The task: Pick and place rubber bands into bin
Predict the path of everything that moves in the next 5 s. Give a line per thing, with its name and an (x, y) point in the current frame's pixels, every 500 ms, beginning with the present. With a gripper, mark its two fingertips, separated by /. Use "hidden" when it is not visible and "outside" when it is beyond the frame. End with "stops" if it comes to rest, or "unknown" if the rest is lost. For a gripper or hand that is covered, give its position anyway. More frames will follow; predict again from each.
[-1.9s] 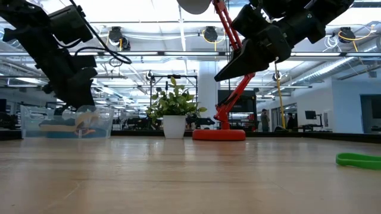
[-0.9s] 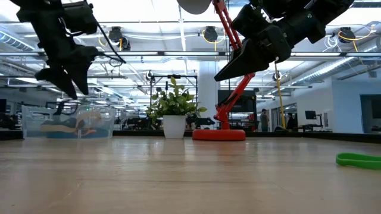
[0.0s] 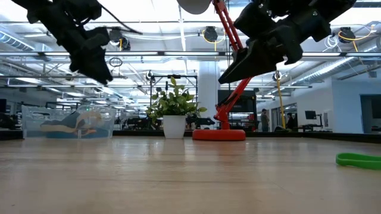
green rubber band: (361, 161) (361, 161) (361, 161) (361, 161) (361, 161) (361, 161) (361, 161) (361, 161) (361, 161) (343, 144) (265, 57)
robot's left gripper: (107, 84)/(112, 81) (131, 68)/(132, 62) (133, 57)/(131, 49) (133, 57)/(131, 49) (133, 57)/(131, 49) (133, 58)/(131, 49) (132, 59)/(131, 49) (132, 59)/(131, 50) (132, 59)/(130, 50) (132, 59)/(130, 50) (130, 63)/(129, 52)
robot's right gripper: (226, 81)/(220, 80) (228, 82)/(222, 81) (234, 80)/(225, 78) (273, 66)/(260, 70) (322, 100)/(298, 102) (345, 157)/(313, 148) (350, 165)/(319, 154) (357, 167)/(327, 157) (358, 186)/(334, 178) (320, 157)/(320, 156) (248, 31)/(248, 31)

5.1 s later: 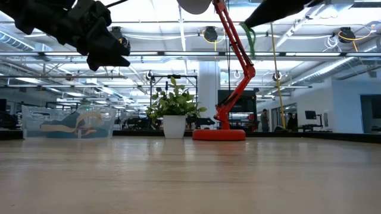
green rubber band: (250, 39) (239, 58) (215, 51) (211, 62) (212, 62) (212, 62) (212, 62) (212, 63) (212, 67) (183, 73) (129, 76)
robot's left gripper: (130, 64)/(129, 53) (130, 65)/(131, 57) (153, 46)/(150, 32) (185, 59)/(182, 46) (211, 64)/(210, 51) (210, 66)/(211, 55) (211, 61)/(211, 60) (210, 62)/(210, 61) (210, 64)/(210, 63) (191, 60)/(191, 60) (120, 61)/(120, 61)
robot's right gripper: (245, 24)/(245, 24) (230, 44)/(230, 44) (210, 38)/(210, 38) (204, 48)/(204, 48) (204, 49)/(204, 49) (204, 48)/(204, 48) (204, 48)/(204, 48) (204, 49)/(204, 49) (206, 57)/(205, 55) (215, 60)/(217, 56) (225, 68)/(226, 63)

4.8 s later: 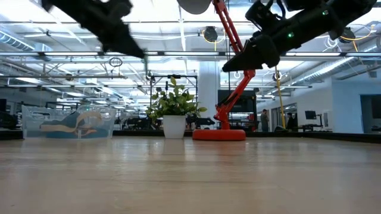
green rubber band: (146, 65) (104, 93) (86, 113) (87, 122) (89, 124) stops
robot's left gripper: (147, 56)/(147, 56) (97, 81)/(97, 81) (87, 110)/(87, 110) (94, 112)/(95, 112) (90, 111)/(98, 114) (107, 73)/(115, 69) (102, 51)/(100, 39) (96, 55)/(92, 43) (99, 60)/(95, 49) (101, 64)/(98, 54) (101, 63)/(99, 56)
robot's right gripper: (224, 67)/(225, 63) (225, 68)/(226, 64) (225, 68)/(226, 64) (225, 68)/(226, 64) (225, 68)/(226, 64) (248, 58)/(249, 57) (281, 47)/(280, 50) (292, 48)/(289, 51) (291, 47)/(288, 51) (291, 50)/(288, 54) (291, 57)/(288, 58)

